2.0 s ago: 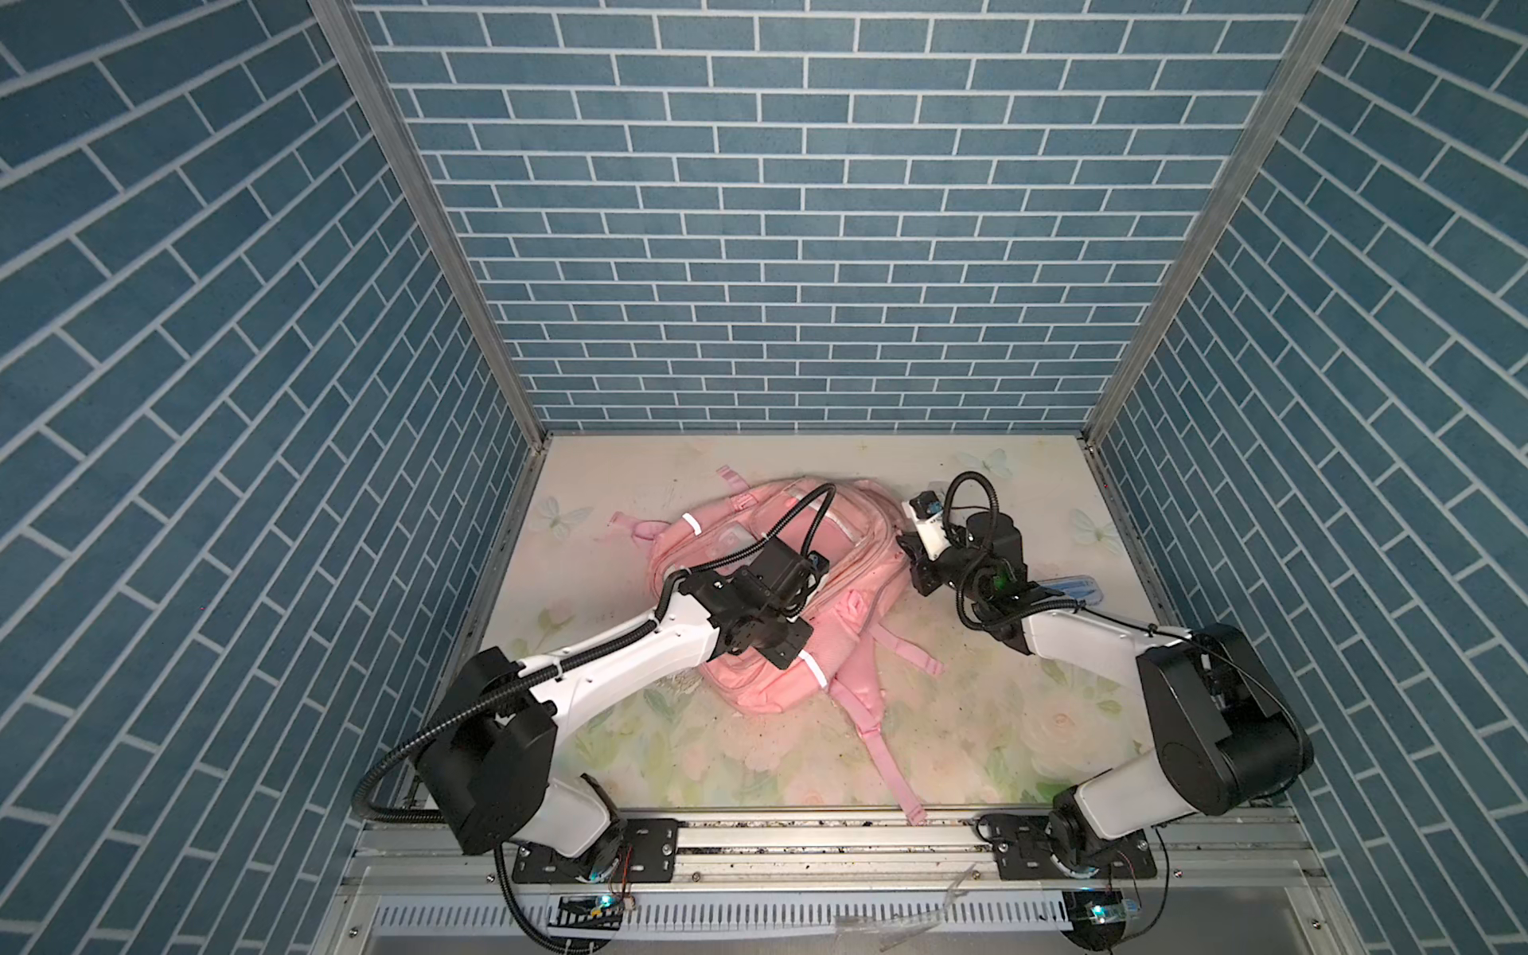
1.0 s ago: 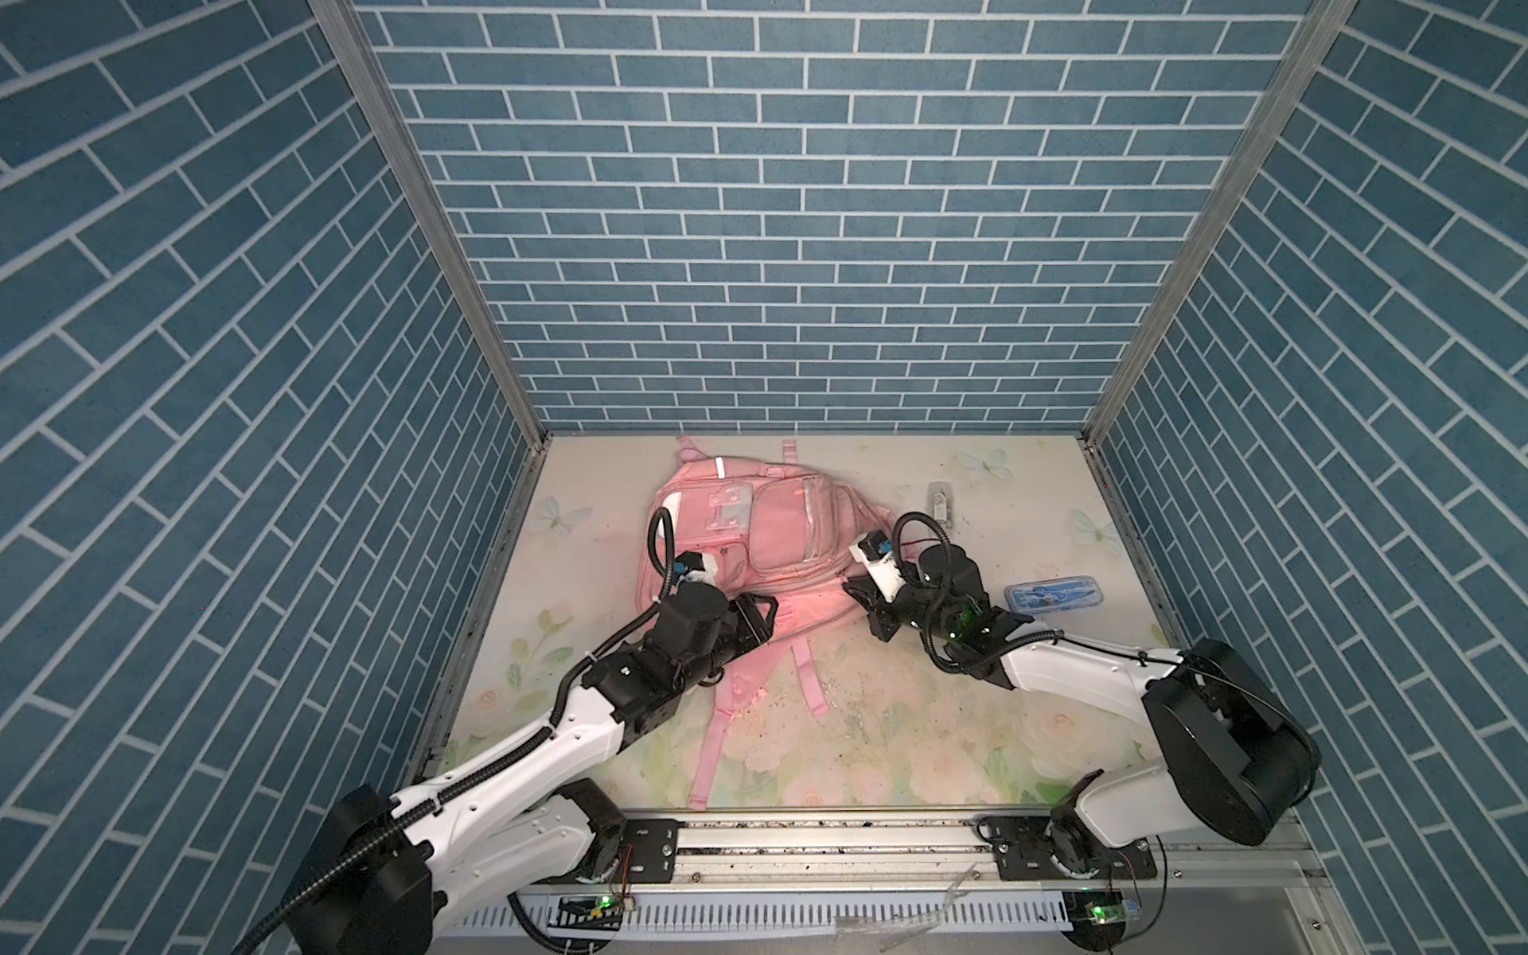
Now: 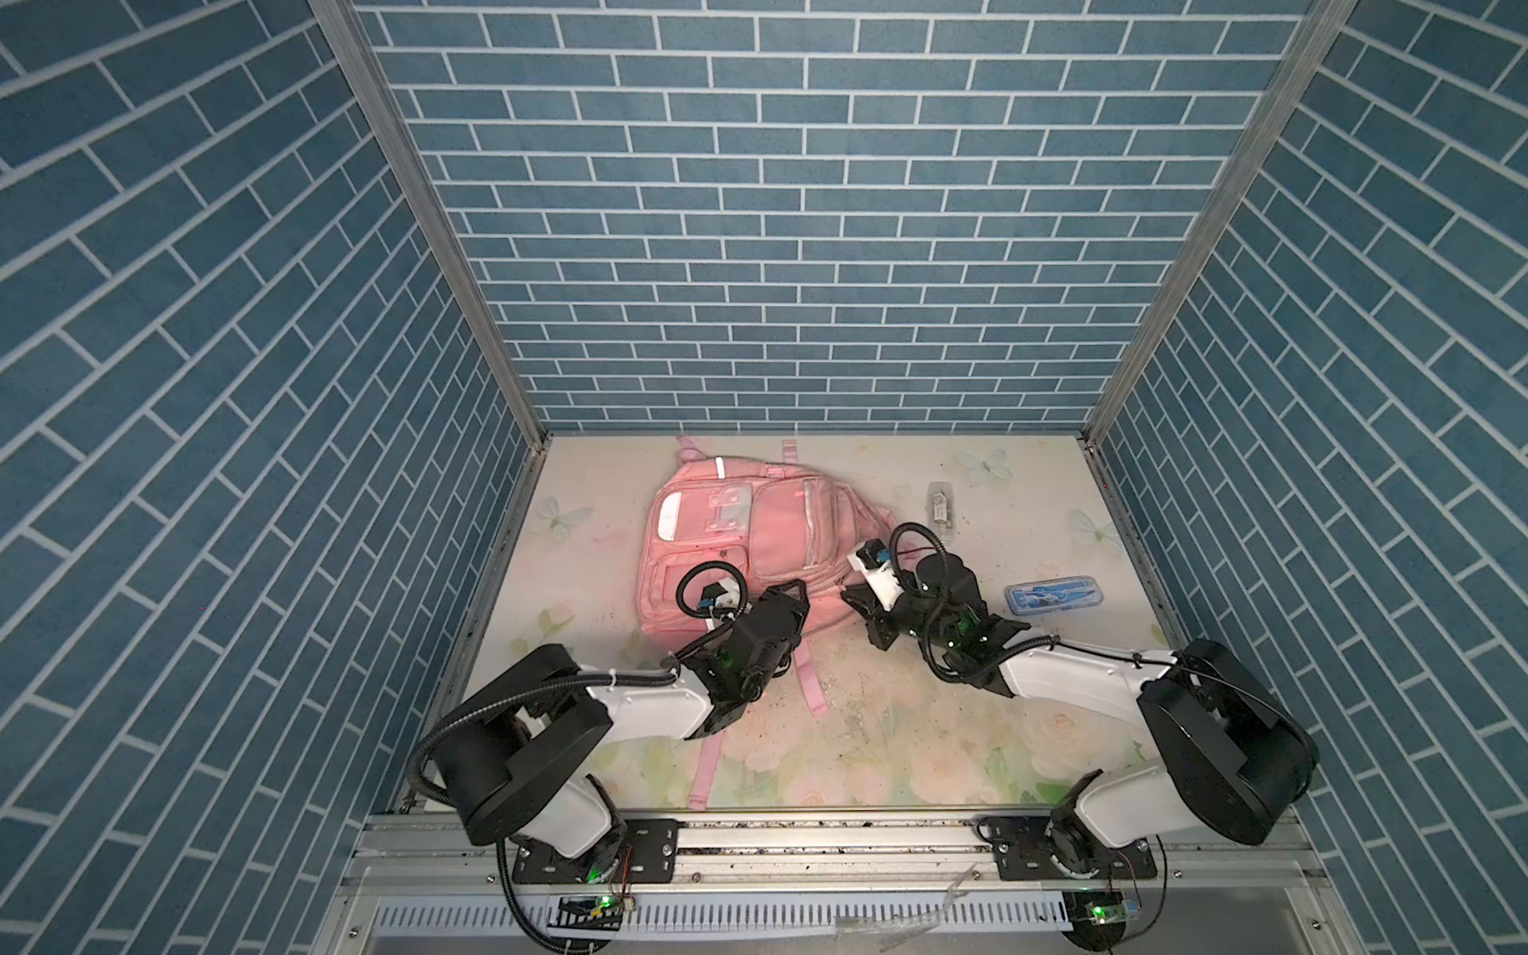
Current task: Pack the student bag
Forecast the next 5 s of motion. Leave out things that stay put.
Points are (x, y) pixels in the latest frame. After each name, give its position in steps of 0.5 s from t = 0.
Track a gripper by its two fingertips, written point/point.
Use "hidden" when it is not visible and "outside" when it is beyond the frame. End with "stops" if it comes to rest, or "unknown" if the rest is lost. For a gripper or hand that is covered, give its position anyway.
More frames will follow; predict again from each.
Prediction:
left gripper: (800, 585)/(807, 592) (790, 587)/(795, 597) (778, 587)/(776, 599) (728, 566)/(726, 575) (730, 574)/(728, 585) (759, 589)/(763, 599) (759, 593)/(763, 603) (751, 594)/(752, 606) (740, 583)/(739, 595) (720, 555)/(717, 566) (724, 551)/(723, 560)
right gripper: (840, 590)/(845, 599) (855, 583)/(859, 592) (874, 547)/(879, 556) (848, 573)/(852, 583) (810, 591)/(815, 600) (800, 598)/(805, 608) (803, 600)/(808, 610) (808, 601)/(812, 611) (819, 593)/(824, 603) (809, 589)/(814, 598) (797, 591)/(802, 600)

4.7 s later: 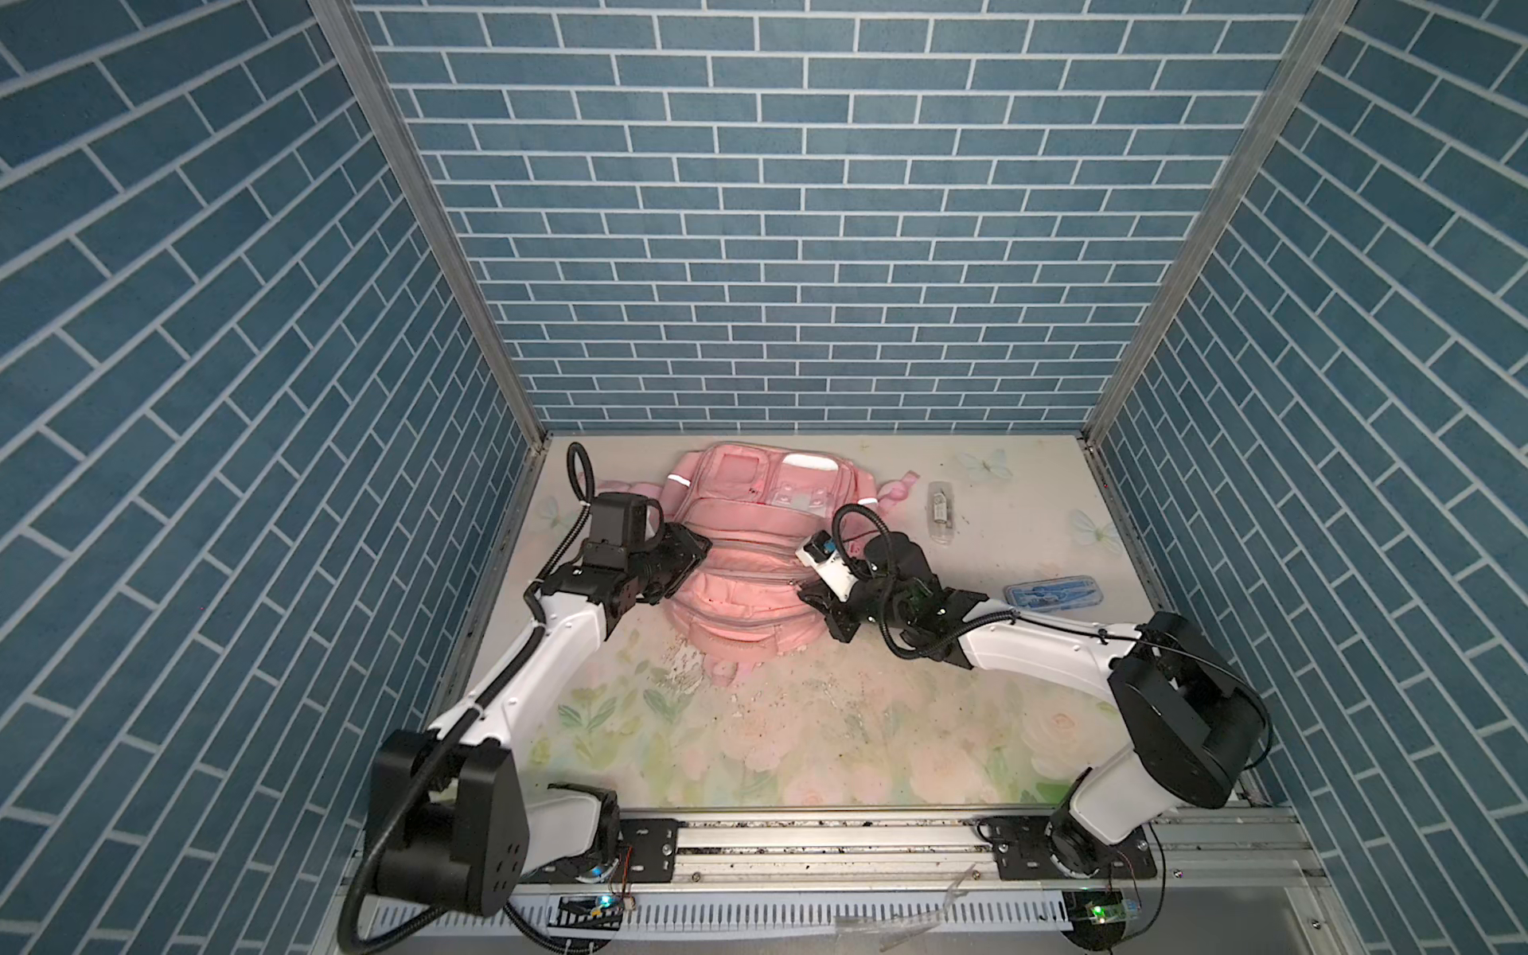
left gripper: (709, 542)/(707, 552) (734, 557)/(734, 566) (759, 572)/(760, 581) (768, 576)/(770, 586) (767, 574)/(767, 583) (757, 573)/(753, 583) (760, 578)/(755, 589) (766, 585)/(762, 597) (769, 587)/(773, 597) (762, 604)/(769, 614) (759, 594)/(762, 606)

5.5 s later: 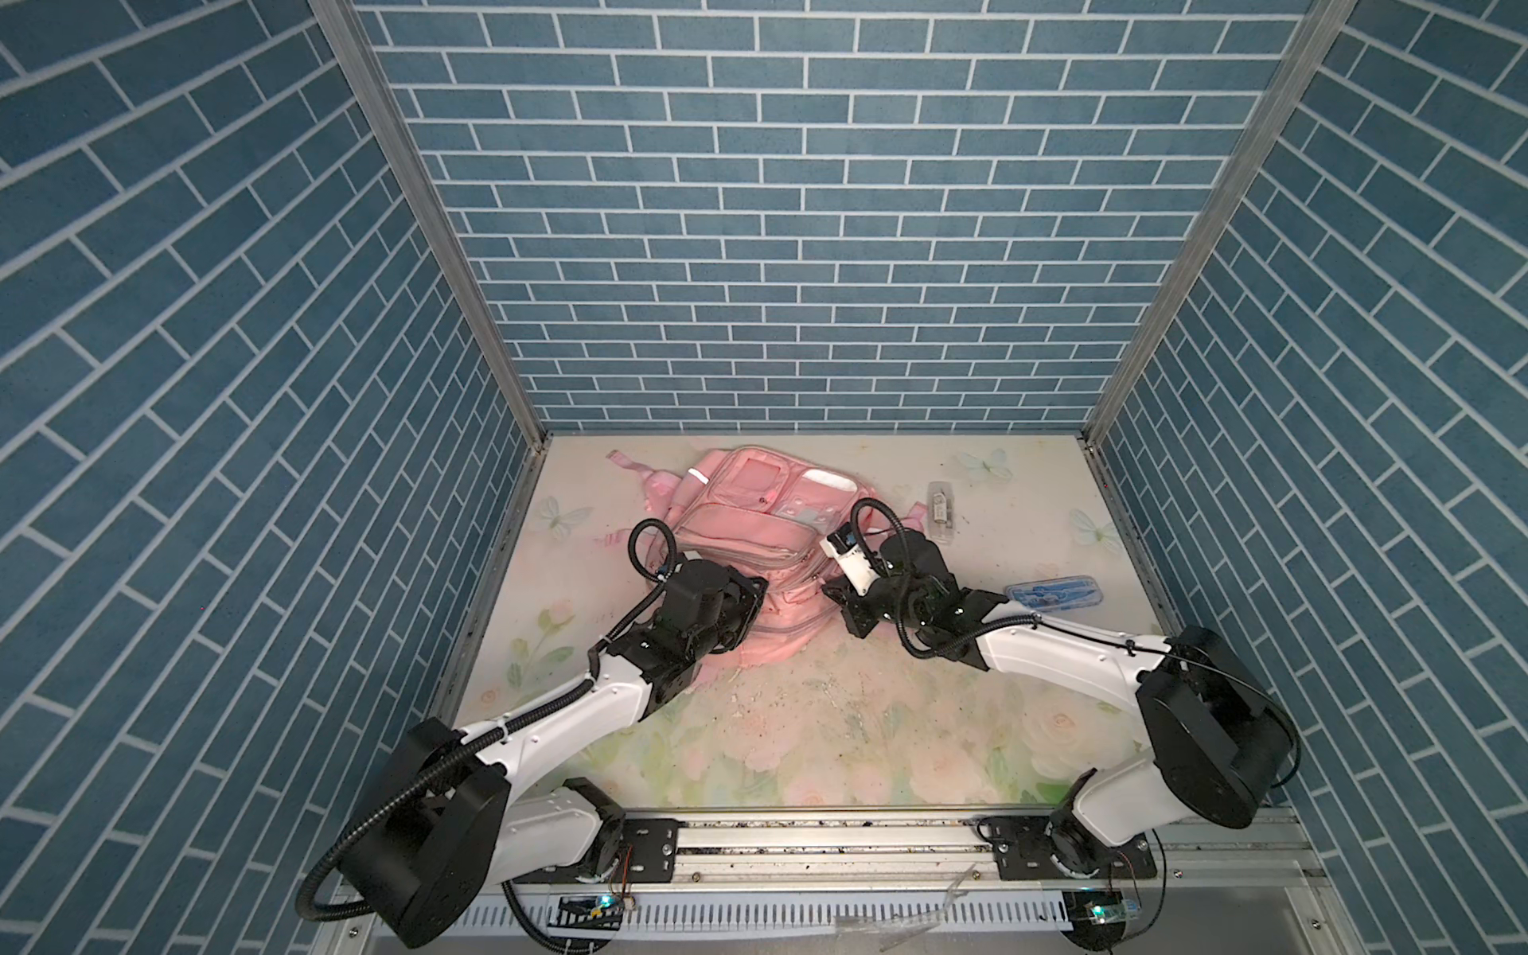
left gripper: (766, 580)/(764, 592) (766, 583)/(762, 594) (765, 589)/(760, 600) (775, 594)/(771, 606) (776, 580)/(773, 598) (763, 570)/(751, 596) (771, 609)/(742, 630) (769, 619)/(746, 634) (771, 627)/(751, 639) (765, 632)/(748, 642) (756, 638)/(742, 646)
right gripper: (821, 585)/(826, 594) (831, 578)/(836, 587) (846, 569)/(851, 578) (863, 556)/(868, 564) (885, 544)/(893, 560) (897, 564)/(914, 590) (876, 614)/(900, 645) (874, 612)/(898, 642) (867, 611)/(894, 640) (849, 595)/(864, 623) (827, 572)/(825, 599)

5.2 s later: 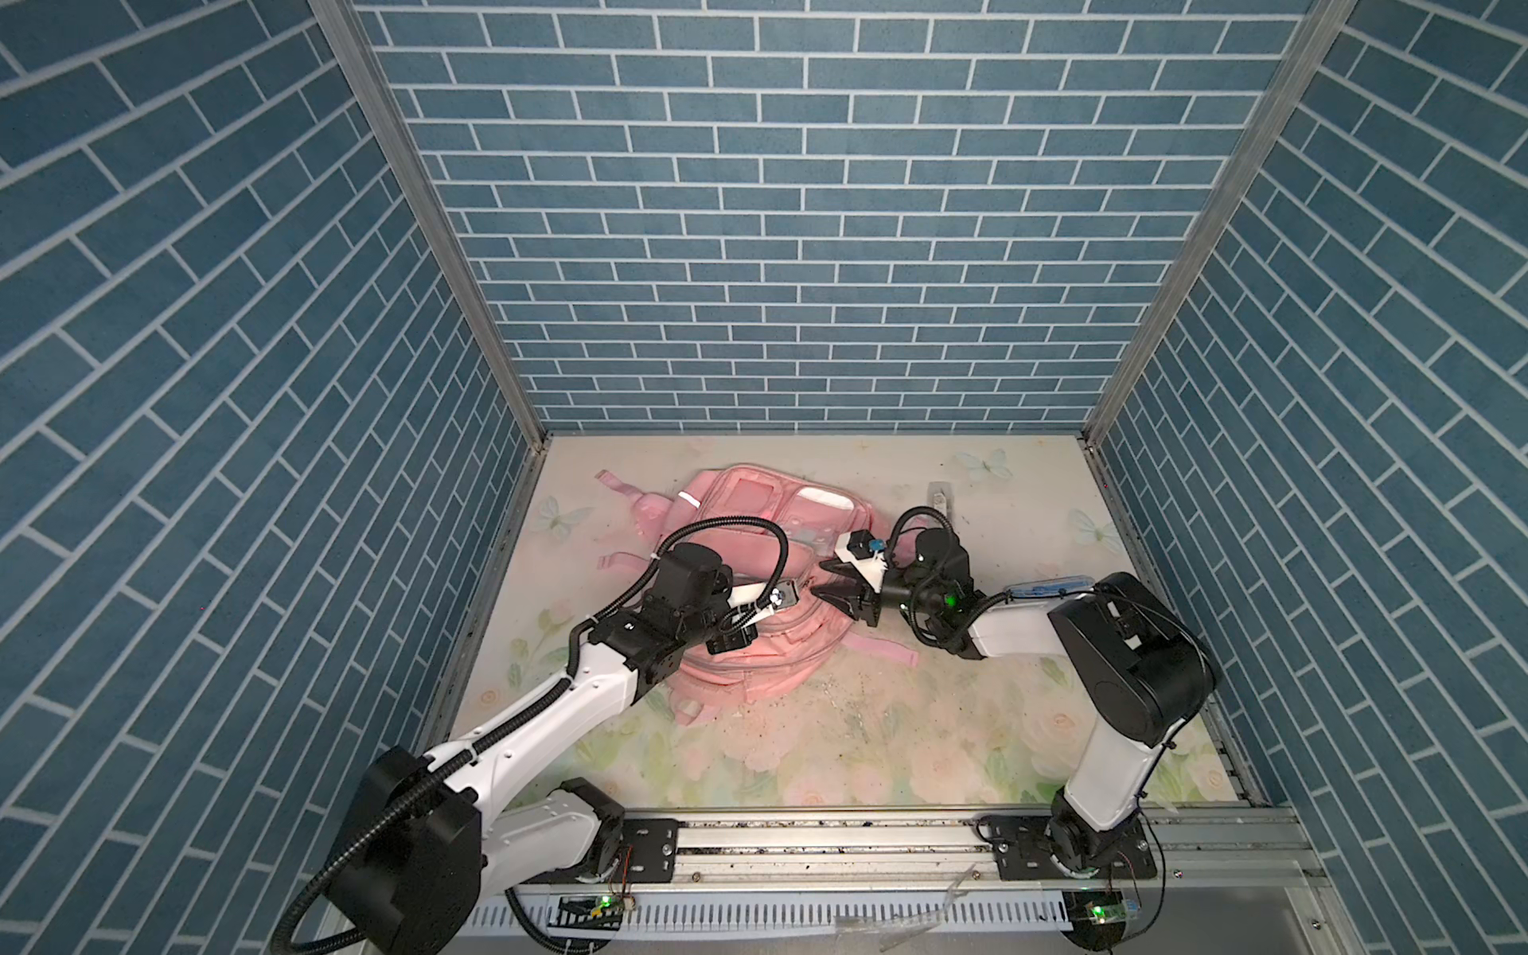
pink backpack: (759, 575) (759, 575) (759, 575) (777, 582) (797, 583) stops
left gripper: (752, 640)/(740, 647) (752, 640)/(740, 647) (756, 636)/(744, 644) (795, 637)/(785, 646) (831, 635)/(821, 645) (796, 642)/(787, 650) (773, 647)/(764, 654) (795, 647)/(786, 654) (812, 643)/(803, 651) (830, 640)/(820, 649) (834, 640)/(824, 650)
right gripper: (819, 563)/(809, 590) (809, 577)/(806, 592) (807, 585)/(806, 594) (842, 580)/(842, 589) (871, 592)/(871, 602) (869, 592)/(869, 602) (867, 586)/(868, 595) (871, 556)/(874, 563) (874, 561)/(877, 568) stops

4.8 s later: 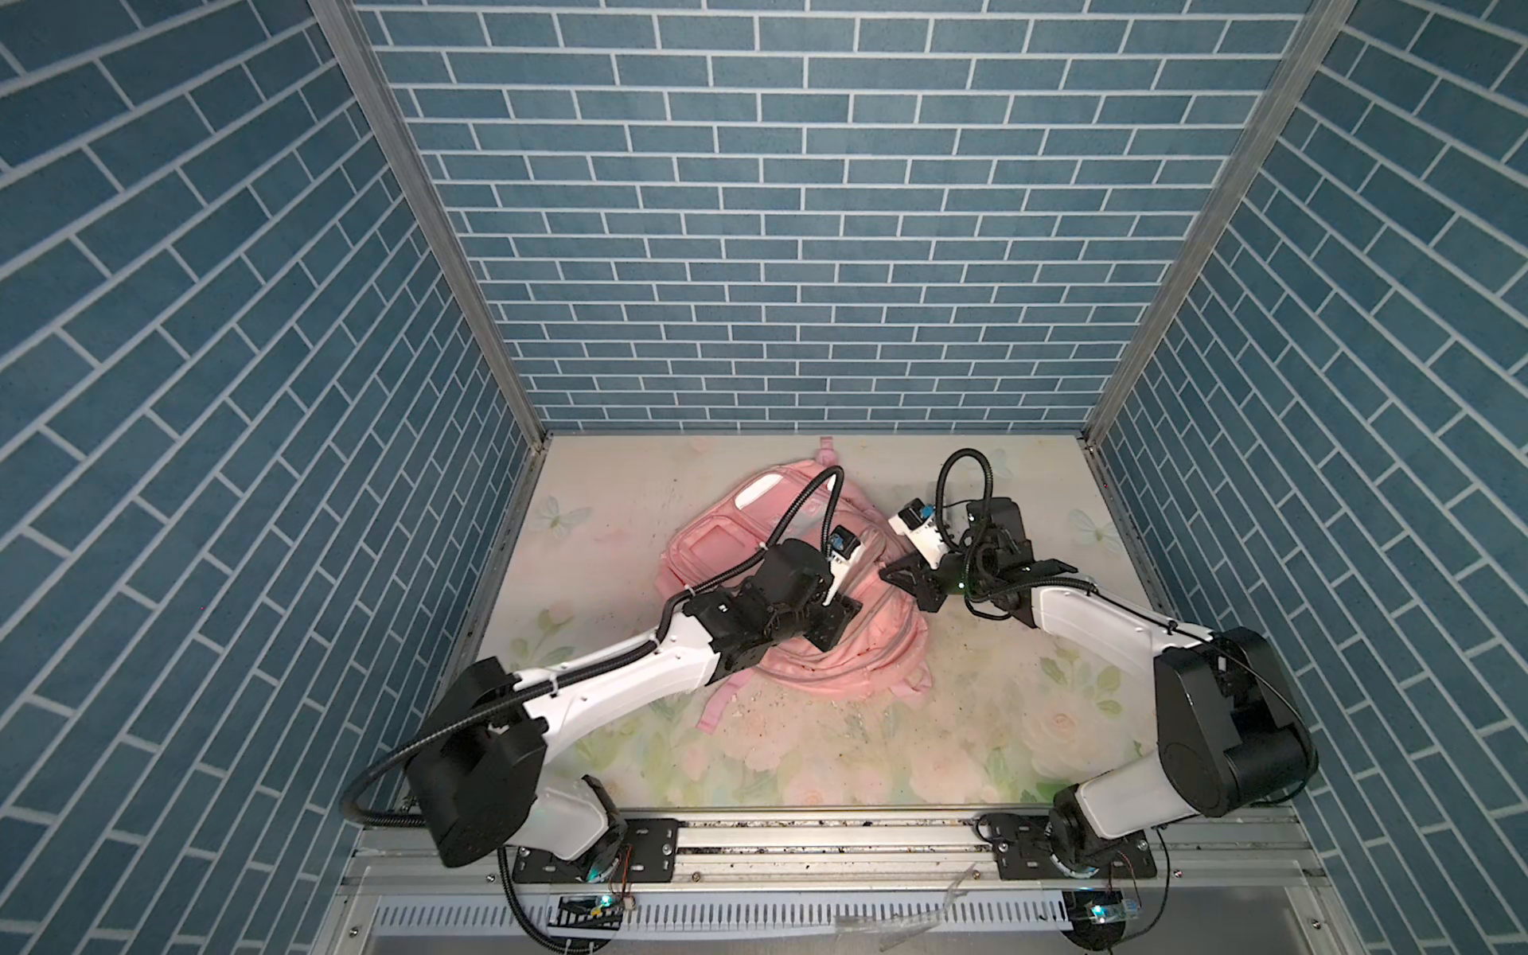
left gripper: (840, 637)/(831, 647) (825, 644)/(814, 653) (809, 650)/(798, 660) (796, 652)/(784, 662) (787, 648)/(774, 657) (778, 643)/(764, 653) (776, 639)/(762, 649) (785, 637)/(771, 647) (812, 637)/(800, 646) stops

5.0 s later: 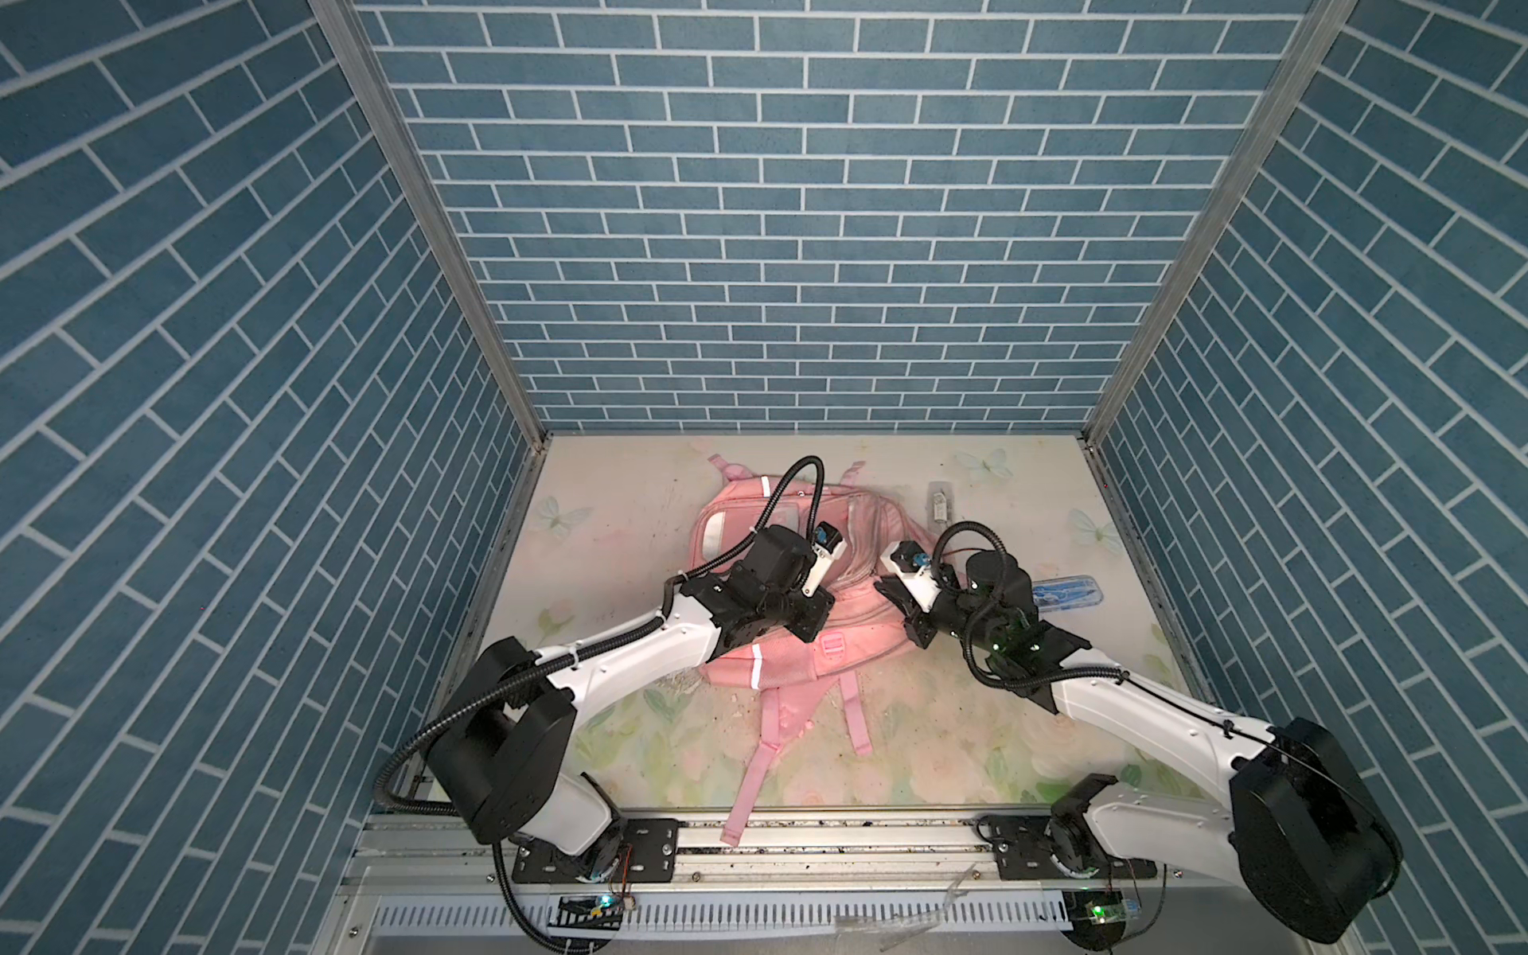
left gripper: (817, 633)/(807, 640) (806, 636)/(796, 644) (796, 640)/(785, 647) (808, 634)/(796, 642) (853, 615)/(841, 622) (890, 603)/(877, 611) (895, 611)/(881, 623) (894, 615)/(880, 626) (879, 616)/(865, 627) (850, 612)/(835, 619) (826, 609)/(812, 614)
right gripper: (874, 580)/(879, 590) (854, 595)/(858, 603) (833, 610)/(838, 617) (844, 599)/(849, 609) (902, 552)/(907, 566) (948, 520)/(953, 538) (948, 542)/(953, 557) (946, 548)/(950, 562) (943, 538)/(946, 554) (936, 515)/(938, 534) (931, 497)/(931, 518)

